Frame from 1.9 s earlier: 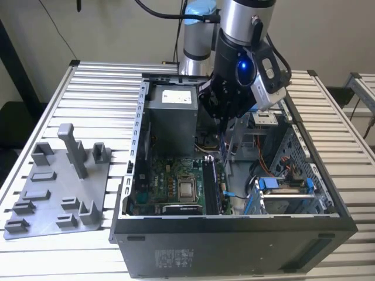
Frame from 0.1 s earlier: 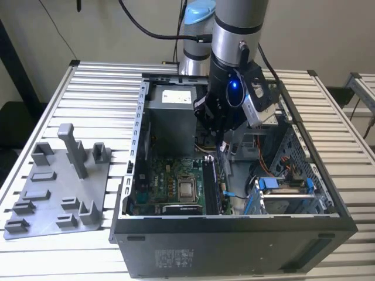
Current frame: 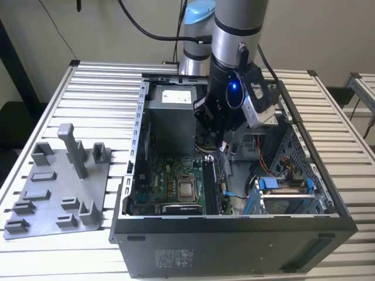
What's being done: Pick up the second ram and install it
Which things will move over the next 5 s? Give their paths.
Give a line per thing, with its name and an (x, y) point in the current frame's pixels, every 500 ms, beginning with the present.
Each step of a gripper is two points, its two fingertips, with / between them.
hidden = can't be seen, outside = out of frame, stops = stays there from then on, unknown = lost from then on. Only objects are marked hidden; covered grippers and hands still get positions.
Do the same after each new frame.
RAM stick: (220, 155) (218, 158) (217, 162) (216, 166) (215, 169) (214, 172) (214, 175) (213, 179) (213, 180) stops
black robot gripper: (217, 148)/(221, 148) (216, 151)/(220, 151) (214, 155)/(218, 155) (213, 159)/(217, 159) (212, 162)/(216, 162) (212, 166)/(216, 166) (211, 170)/(215, 170) (211, 173)/(215, 173) (210, 175)/(214, 175) (210, 176)/(214, 176) (209, 178)/(213, 178)

